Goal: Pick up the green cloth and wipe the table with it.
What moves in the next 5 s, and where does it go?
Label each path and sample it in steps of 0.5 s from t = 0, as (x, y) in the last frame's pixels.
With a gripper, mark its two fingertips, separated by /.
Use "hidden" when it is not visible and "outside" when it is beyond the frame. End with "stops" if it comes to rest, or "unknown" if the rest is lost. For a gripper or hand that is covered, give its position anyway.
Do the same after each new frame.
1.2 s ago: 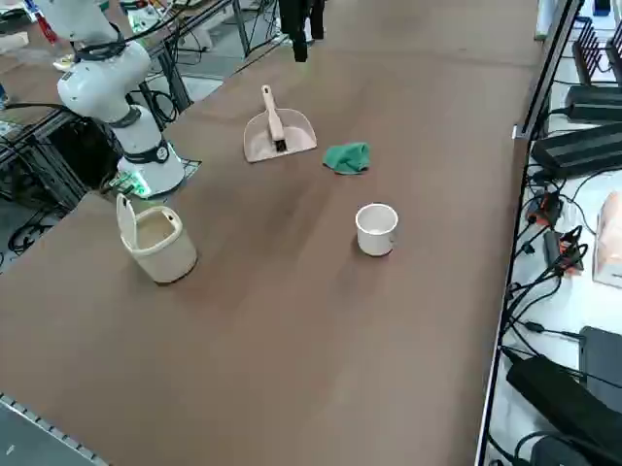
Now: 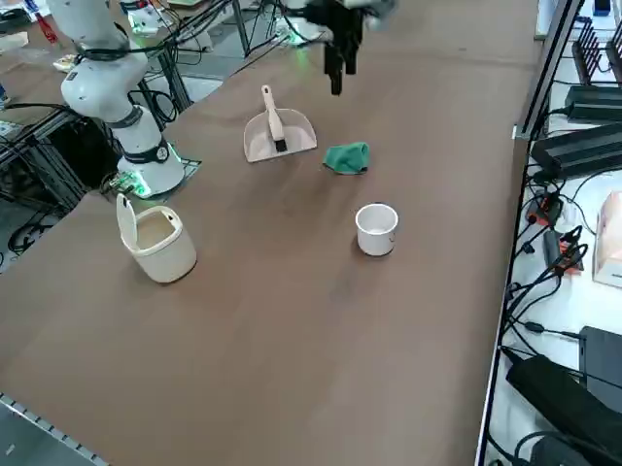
green cloth: (347, 158) (347, 158) (347, 158) (347, 158) (347, 158) (329, 168) (304, 182) (280, 196) (274, 208) (282, 208) (314, 176)
black robot gripper: (336, 94)/(351, 74) (341, 118)/(353, 101) (346, 142)/(355, 127) (350, 160)/(356, 149) (351, 161)/(354, 155) (332, 169)/(335, 165) (307, 180)/(310, 176) (281, 191)/(285, 187) (278, 203)/(281, 199) (289, 204)/(292, 200) (320, 171)/(323, 167)

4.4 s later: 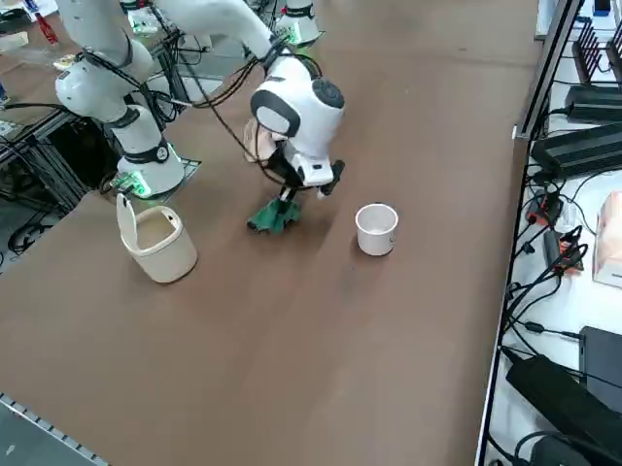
green cloth: (274, 217) (306, 184) (312, 182) (295, 203) (280, 218) (290, 204) (320, 173) (344, 151) (351, 146) stops
black robot gripper: (281, 213)/(284, 209) (312, 180)/(315, 176) (316, 185)/(319, 181) (299, 212)/(302, 208) (288, 224)/(291, 219) (300, 205)/(303, 200) (328, 169)/(331, 165) (349, 146)/(352, 142) (353, 132)/(359, 123) (350, 121)/(361, 107) (348, 110)/(363, 90)

